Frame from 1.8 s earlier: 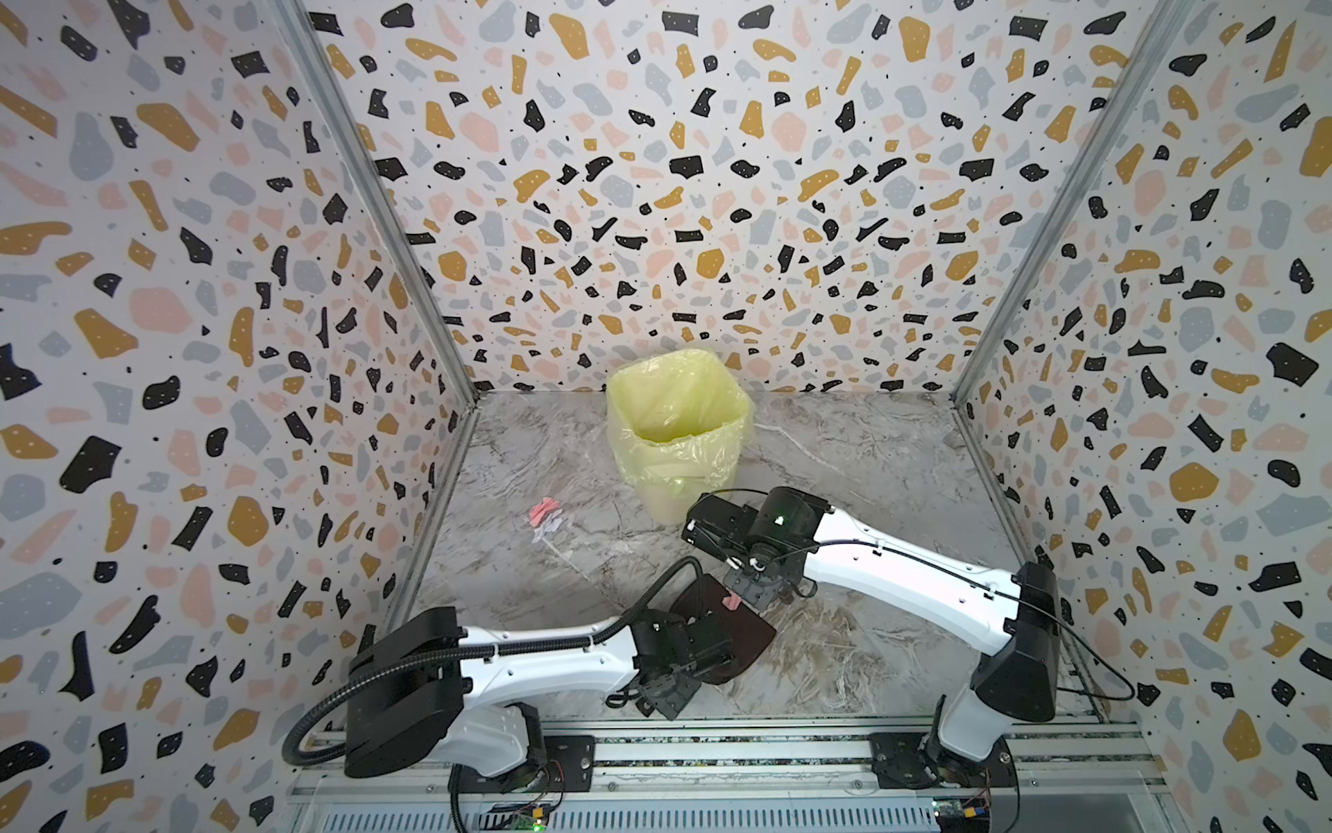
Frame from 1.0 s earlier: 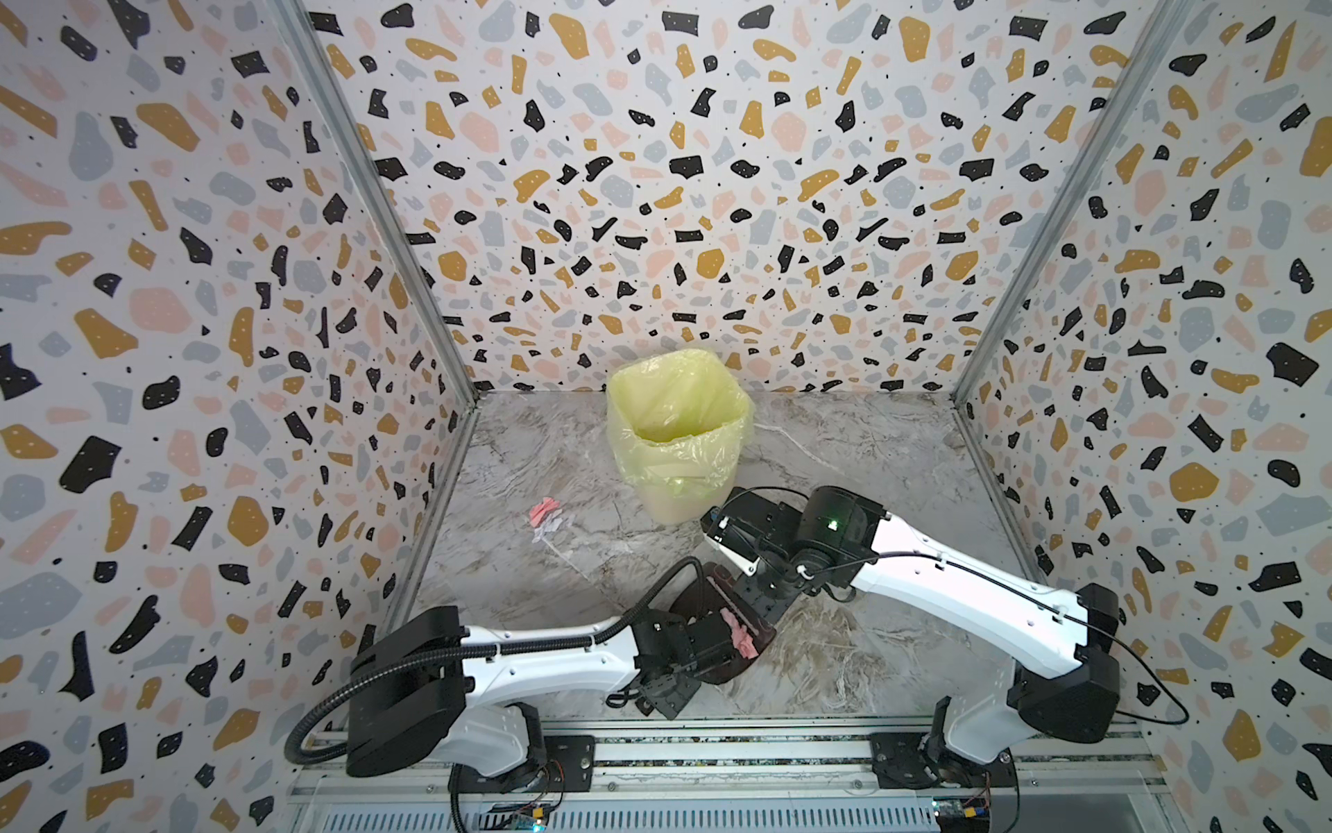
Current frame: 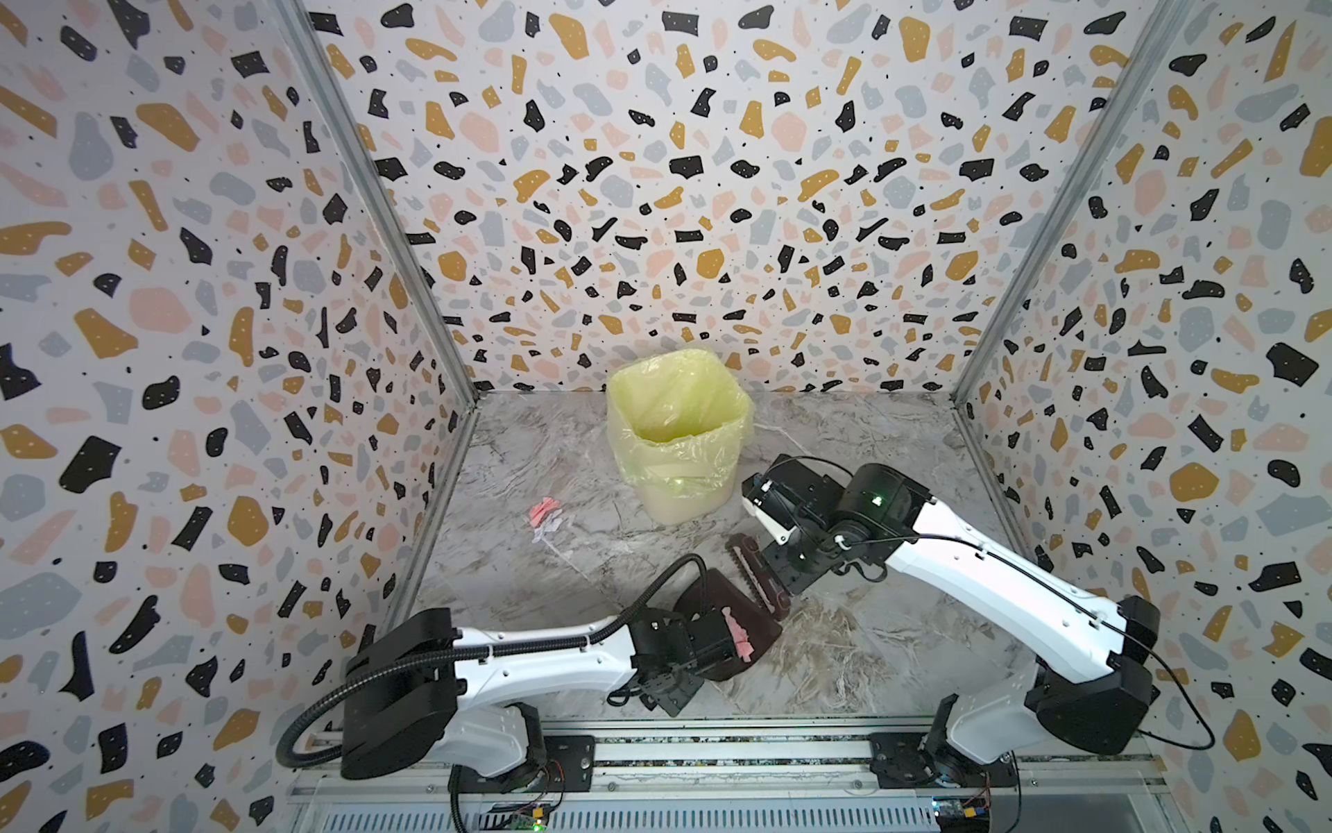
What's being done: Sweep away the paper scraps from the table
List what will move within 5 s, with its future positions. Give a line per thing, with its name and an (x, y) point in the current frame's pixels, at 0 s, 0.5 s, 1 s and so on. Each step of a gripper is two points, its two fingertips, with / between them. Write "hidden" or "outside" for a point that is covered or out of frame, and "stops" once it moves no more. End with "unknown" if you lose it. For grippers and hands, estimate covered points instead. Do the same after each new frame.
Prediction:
dark brown dustpan: (722, 629) (739, 587) (722, 523) (626, 456) (607, 417) (608, 387) (621, 383) (635, 379) (658, 379) (662, 381) (654, 371)
brown hand brush: (766, 571) (830, 521) (851, 535) (847, 531) (841, 531) (838, 534) (832, 539) (828, 552) (822, 562) (820, 562) (778, 577)
larger pink paper scrap: (737, 633) (749, 594) (733, 527) (647, 458) (629, 427) (629, 401) (641, 409) hidden hidden hidden hidden
robot's left gripper: (663, 674)/(675, 686) (677, 641)/(690, 653) (658, 587)/(674, 598) (587, 529)/(604, 535) (564, 495)/(582, 500) (570, 444)/(587, 450) (563, 427)/(577, 438) (579, 410)/(588, 424) (613, 383)/(613, 398) (613, 380)/(612, 396) (599, 394)/(607, 409)
robot's right gripper: (763, 565)/(774, 559) (843, 517)/(855, 514) (875, 531)/(886, 531) (878, 529)/(889, 529) (876, 528)/(886, 529) (876, 529)/(886, 529) (872, 533)/(882, 533) (867, 545)/(875, 545) (863, 551)/(871, 552) (862, 556)/(870, 557) (834, 564)/(842, 565)

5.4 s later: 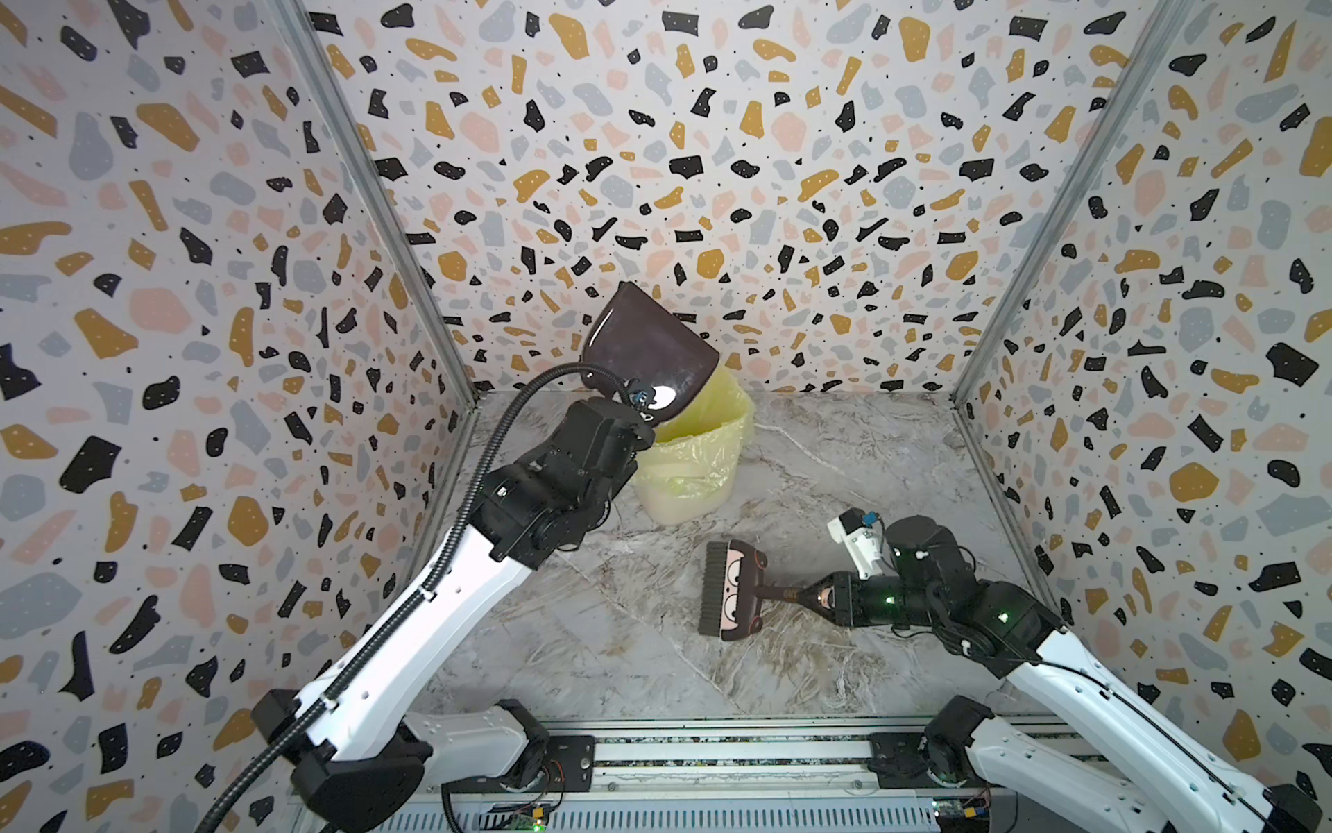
dark brown dustpan: (647, 362) (634, 378) (620, 394) (612, 407) (614, 413) (617, 416) (618, 410) (630, 416) (660, 441) (701, 491) (710, 550)
brown hand brush: (745, 589) (676, 569) (607, 548) (566, 535) hidden (624, 569) (653, 574) (672, 585) (720, 589) (801, 577) (839, 556)
robot's left gripper: (586, 430)/(602, 440) (569, 469)/(587, 476) (570, 474)/(587, 480) (568, 484)/(585, 490) (566, 488)/(583, 495) (568, 490)/(585, 497) (570, 487)/(587, 495) (577, 487)/(593, 495) (608, 508)/(623, 517) (644, 554)/(657, 565) (644, 606)/(657, 618)
robot's right gripper: (791, 591)/(797, 591) (701, 603)/(707, 603) (616, 564)/(620, 567) (579, 525)/(583, 530) (566, 523)/(570, 529) (632, 559)/(638, 566) (694, 574)/(701, 579) (656, 585)/(665, 587) (757, 577)/(765, 580) (825, 575)/(835, 578) (857, 550)/(868, 553)

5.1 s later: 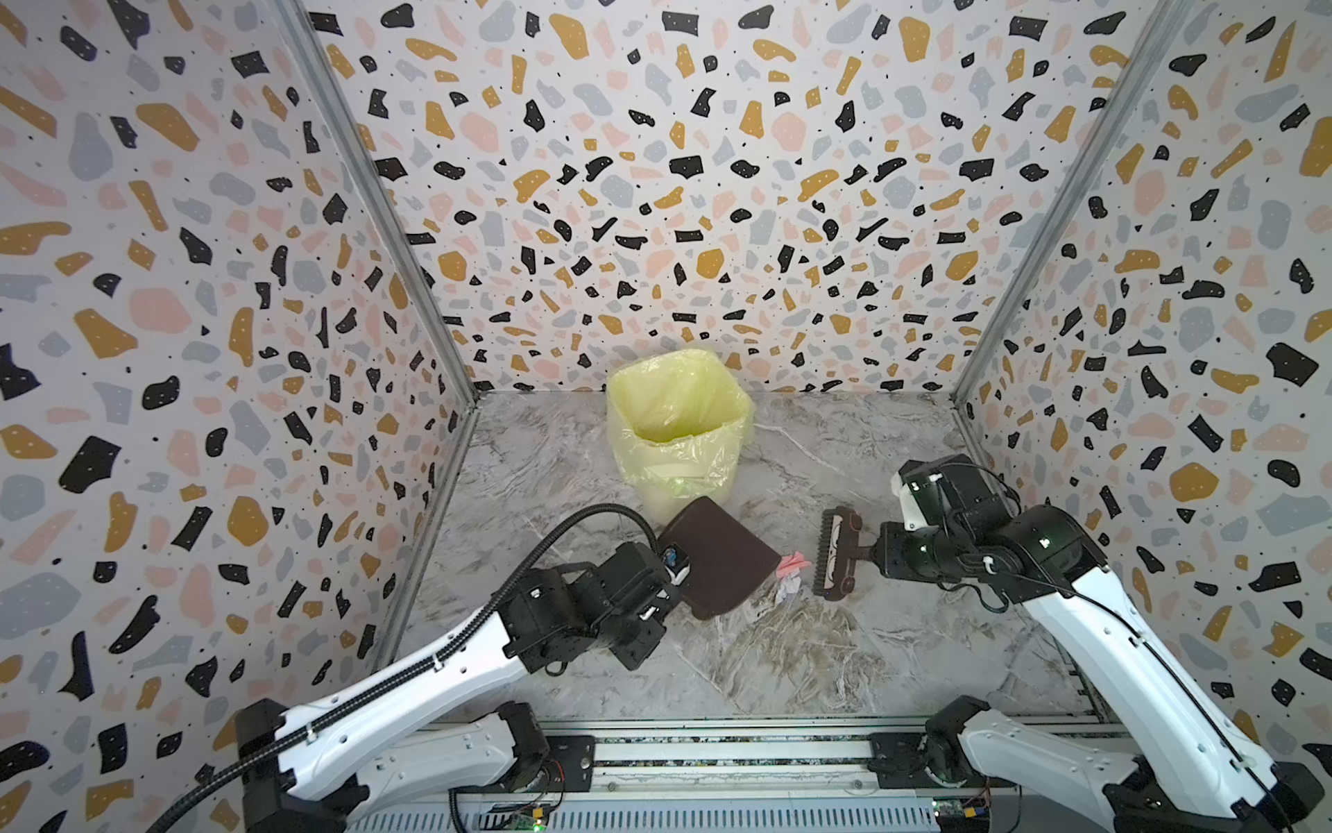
dark brown dustpan: (712, 562) (722, 608) (730, 625) (739, 625) (742, 625) (745, 625) (745, 625) (747, 621) (744, 592) (695, 535) (647, 477)
brown hand brush: (847, 552) (864, 521) (843, 531) (828, 546) (801, 566) (780, 584) (791, 585) (783, 590) (817, 541) (824, 536) (831, 532)
small pink paper scrap: (791, 564) (791, 564) (791, 564) (791, 564) (770, 575) hidden hidden hidden (739, 572) (687, 516) (635, 461)
white paper scrap: (787, 587) (787, 587) (787, 587) (787, 587) (781, 598) (772, 623) (768, 631) (761, 632) (757, 598) (710, 538) (664, 477)
robot's left gripper: (645, 617)/(657, 629) (652, 650)/(663, 663) (665, 661)/(675, 674) (676, 659)/(685, 672) (682, 657)/(692, 670) (683, 657)/(693, 670) (684, 657)/(694, 670) (685, 657)/(694, 670) (692, 639)/(703, 652) (685, 598)/(699, 610) (645, 550)/(661, 559)
robot's right gripper: (864, 547)/(875, 549) (861, 518)/(873, 518) (828, 520)/(840, 516) (813, 534)/(824, 529) (789, 556)/(799, 550) (764, 580)/(774, 573) (779, 585)/(790, 579) (767, 589)/(778, 583) (852, 530)/(864, 529) (875, 530)/(886, 531) (872, 528)/(882, 530)

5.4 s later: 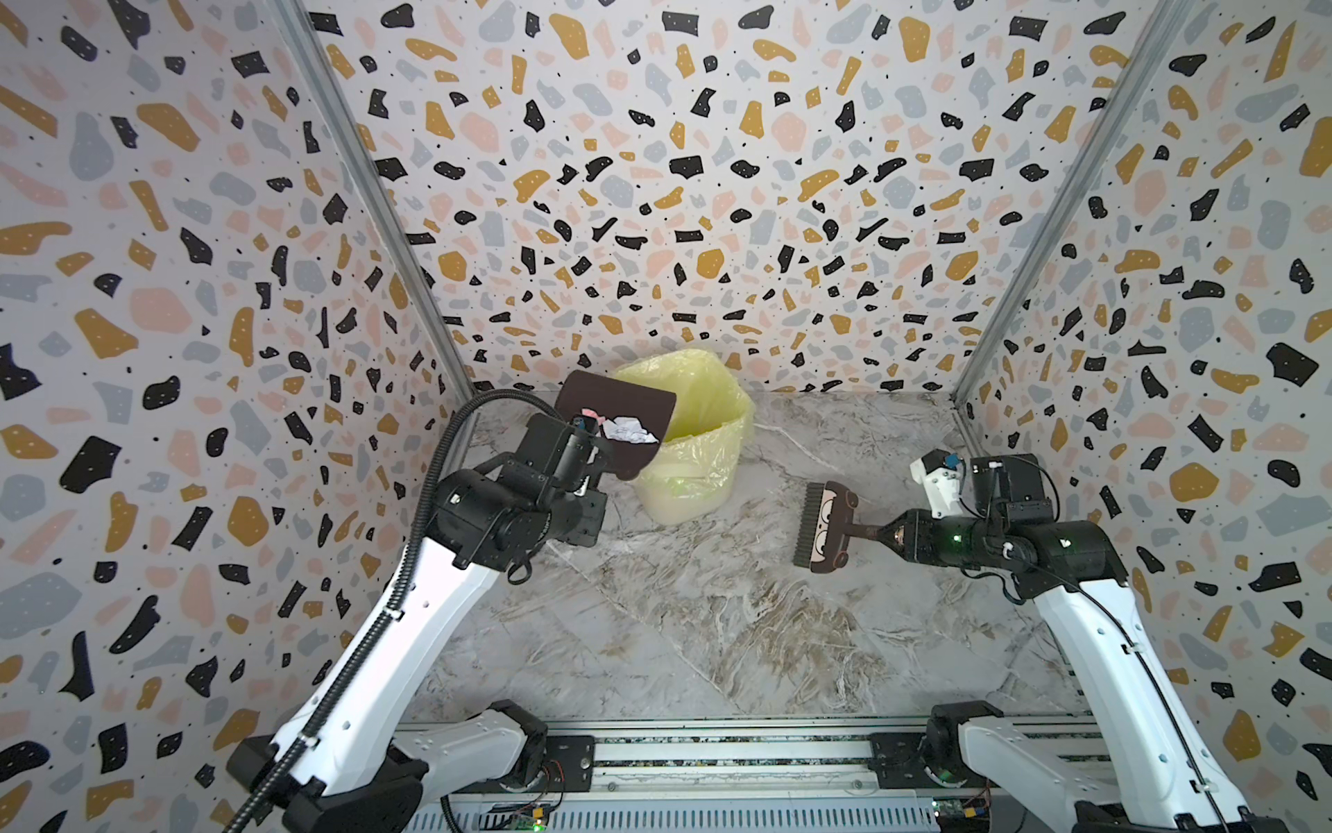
dark brown dustpan: (608, 431) (607, 397) (616, 386) (628, 389) (644, 398) (653, 397) (647, 369) (641, 341) (630, 406) (563, 455) (567, 499)
brown hand brush: (837, 529) (832, 547) (832, 570) (832, 575) (830, 579) (828, 581) (828, 575) (831, 551) (850, 513) (878, 510) (878, 529)
white paper scrap: (626, 429) (628, 399) (639, 391) (653, 406) hidden hidden hidden hidden hidden hidden hidden
robot's left gripper: (576, 505)/(593, 509) (571, 458)/(588, 464) (571, 438)/(587, 446) (585, 436)/(598, 446) (596, 410)/(602, 424) (609, 397)/(608, 412) (607, 392)/(608, 407) (579, 382)/(592, 395) (576, 486)/(593, 494) (542, 543)/(560, 544) (571, 585)/(587, 582)
robot's right gripper: (875, 528)/(884, 530) (873, 549)/(882, 551) (874, 565)/(883, 567) (874, 570)/(883, 572) (872, 568)/(880, 571) (871, 571)/(880, 573) (871, 569)/(880, 571) (874, 548)/(883, 551) (890, 519)/(898, 523) (917, 535)/(922, 542) (917, 554)/(921, 561)

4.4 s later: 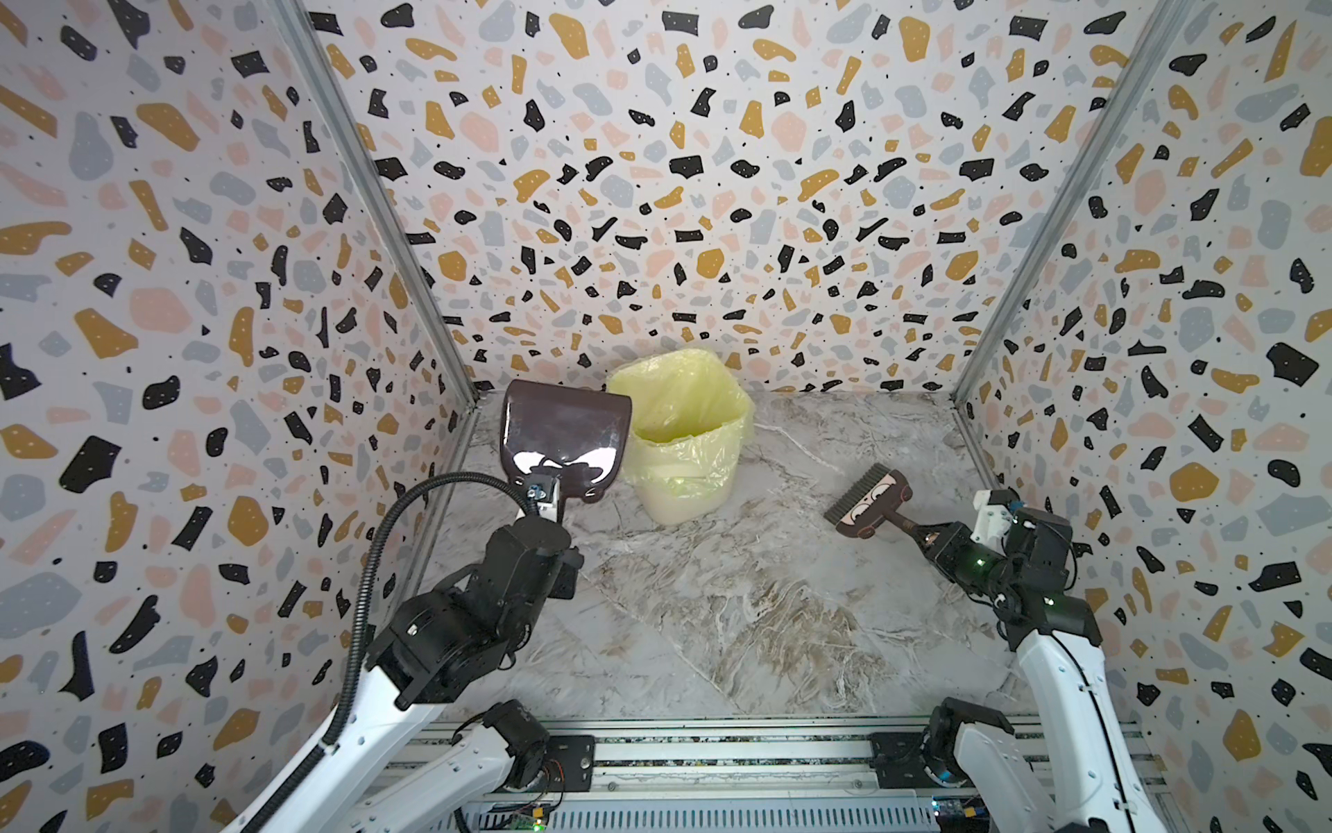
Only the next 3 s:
dark brown dustpan: (562, 446) (566, 490) (567, 520) (571, 528) (580, 536) (584, 542) (588, 548)
brown hand brush: (878, 506) (878, 526) (874, 542) stops
robot's left gripper: (543, 532)/(562, 534) (568, 578)/(584, 575) (580, 605)/(595, 599) (585, 601)/(599, 595) (583, 602)/(609, 593) (545, 536)/(592, 525) (497, 522)/(552, 506)
robot's right gripper: (915, 526)/(921, 532) (916, 553)/(920, 560) (915, 570)/(924, 586) (917, 578)/(941, 617) (935, 540)/(973, 578) (872, 504)/(926, 516) (863, 520)/(917, 518)

